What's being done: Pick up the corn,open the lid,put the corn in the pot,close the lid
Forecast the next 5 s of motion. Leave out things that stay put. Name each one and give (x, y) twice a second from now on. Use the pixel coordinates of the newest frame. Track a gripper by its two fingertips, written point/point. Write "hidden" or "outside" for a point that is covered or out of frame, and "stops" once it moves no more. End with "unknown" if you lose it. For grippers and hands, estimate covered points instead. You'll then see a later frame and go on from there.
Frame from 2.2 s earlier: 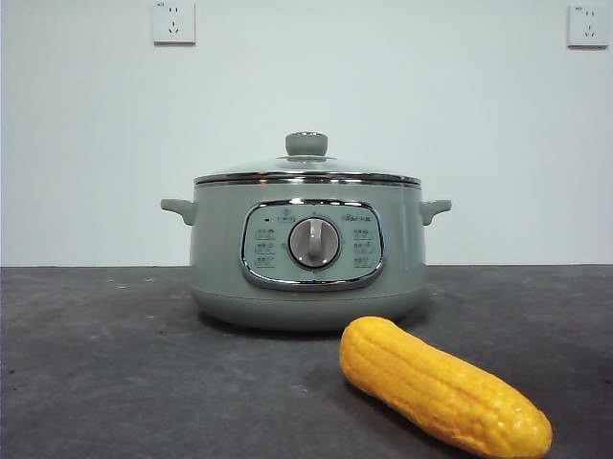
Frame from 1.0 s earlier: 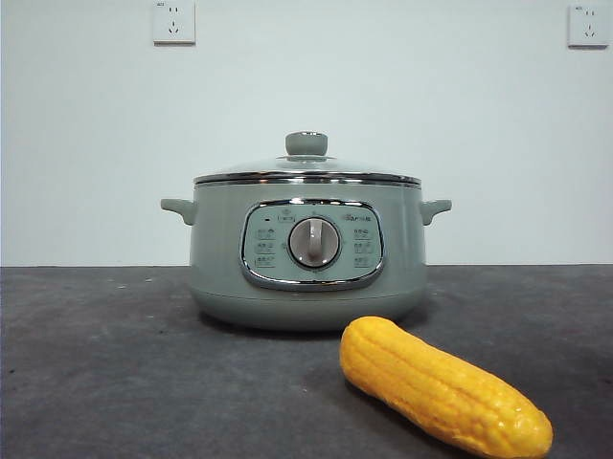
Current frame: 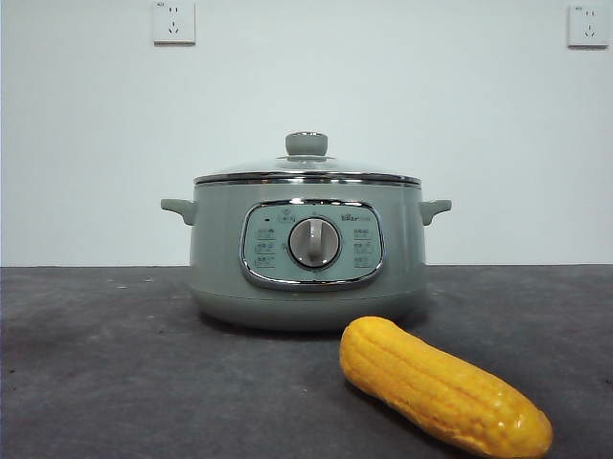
yellow corn cob: (443, 388) (443, 388) (443, 388) (443, 388) (443, 388) (442, 390) (463, 332) (520, 168) (563, 53) stops
left gripper: outside (44, 120)/(49, 111) (60, 111)/(66, 101) (58, 116)/(64, 105) (52, 128)/(58, 119) (49, 133)/(56, 124) (63, 105)/(70, 96) (136, 80)/(164, 60) (233, 112)/(291, 86) (272, 142)/(333, 128) (276, 149)/(337, 135)
right gripper: outside outside (574, 47)/(594, 74) (413, 121)/(515, 193) (354, 295)/(483, 307) (352, 401)/(458, 373) (400, 348)/(465, 318) (468, 179)/(526, 163) (530, 61)/(573, 54) (535, 63)/(578, 55) (535, 63)/(578, 55)

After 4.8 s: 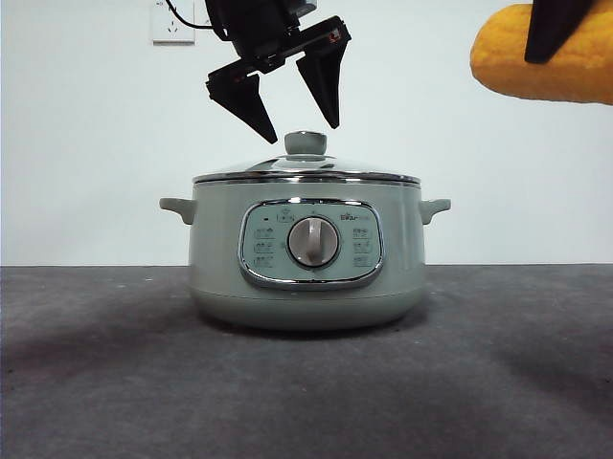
yellow corn cob: (567, 54) (567, 54) (566, 52) (539, 26) (391, 32) hidden hidden hidden hidden hidden hidden
glass pot lid with green knob: (307, 165) (307, 165) (306, 162) (277, 85) (164, 55) (109, 56) (97, 58) (99, 58) (145, 53) (235, 55) (299, 134)
left gripper: (274, 142)/(335, 128) (278, 157)/(338, 144) (287, 151)/(323, 149) (257, 65)/(294, 62) (150, 29)/(189, 32) (94, 31)/(134, 34) (80, 33)/(121, 36) (82, 32)/(124, 35) (124, 23)/(167, 23) (214, 19)/(256, 19) (276, 113)/(316, 110)
right gripper: (535, 63)/(578, 55) (535, 63)/(578, 55) (533, 62)/(576, 54) (488, 31)/(547, 20) (351, 40)/(420, 23) (301, 162)/(355, 157) (284, 230)/(332, 234) (258, 191)/(331, 194) outside outside outside

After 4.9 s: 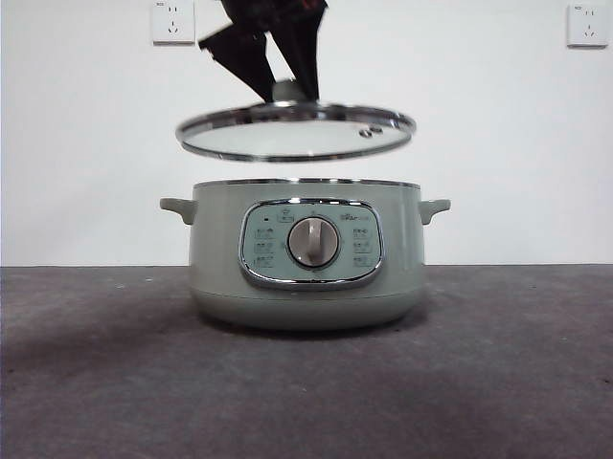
glass pot lid with green knob: (296, 127) (308, 158) (305, 160) (308, 165) stops
left gripper: (272, 103)/(313, 100) (290, 145)/(326, 145) (288, 147)/(324, 146) (288, 147)/(327, 144) (275, 89)/(330, 77) (266, 51)/(331, 33) outside outside outside outside outside

